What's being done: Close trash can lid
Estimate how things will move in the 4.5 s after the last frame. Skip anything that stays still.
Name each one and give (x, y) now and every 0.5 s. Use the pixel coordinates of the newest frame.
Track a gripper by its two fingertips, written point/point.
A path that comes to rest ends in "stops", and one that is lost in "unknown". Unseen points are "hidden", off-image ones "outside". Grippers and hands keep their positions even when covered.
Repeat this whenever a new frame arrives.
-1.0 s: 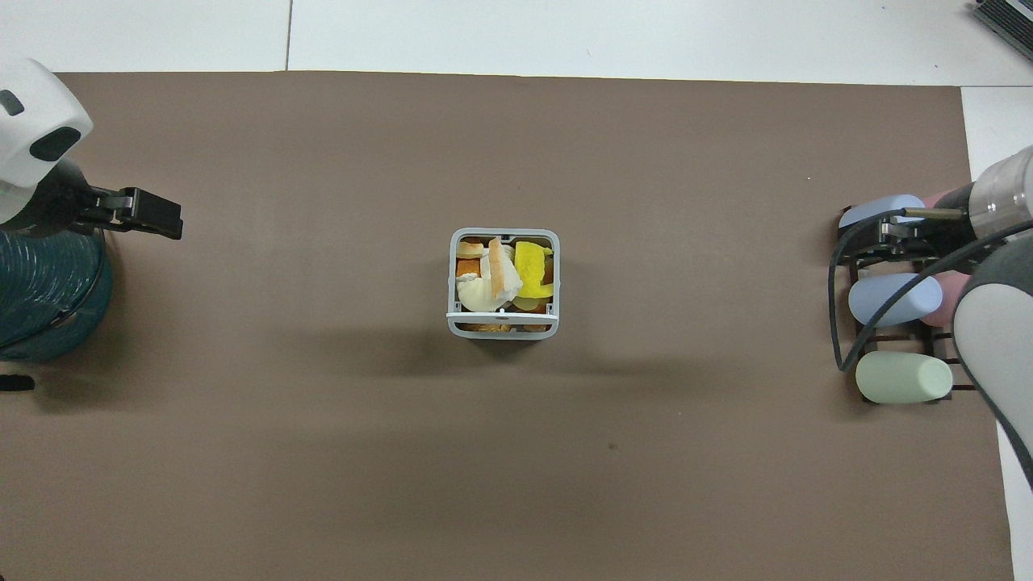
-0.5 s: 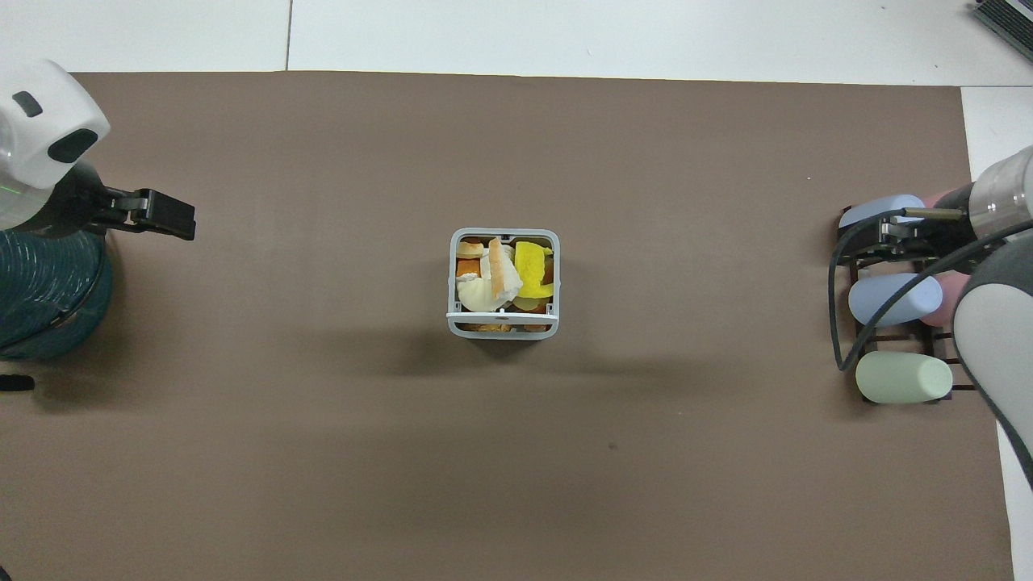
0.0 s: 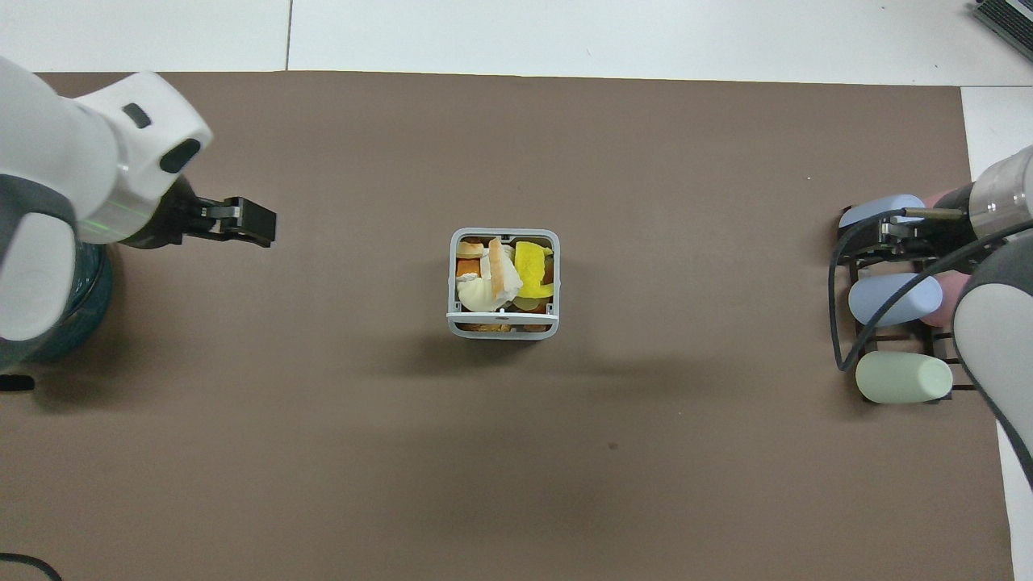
white trash can lid: (504, 320) (504, 320) (504, 320) (504, 311) (504, 291) stops
left gripper: (270, 245)/(276, 216) (407, 290)/(410, 263) (491, 327)/(490, 305) (511, 312)/(506, 294) (522, 277)/(516, 261) (535, 246)/(528, 231) (533, 228)/(526, 214) (465, 211)/(460, 193) (288, 197)/(287, 175) (155, 221)/(152, 193)

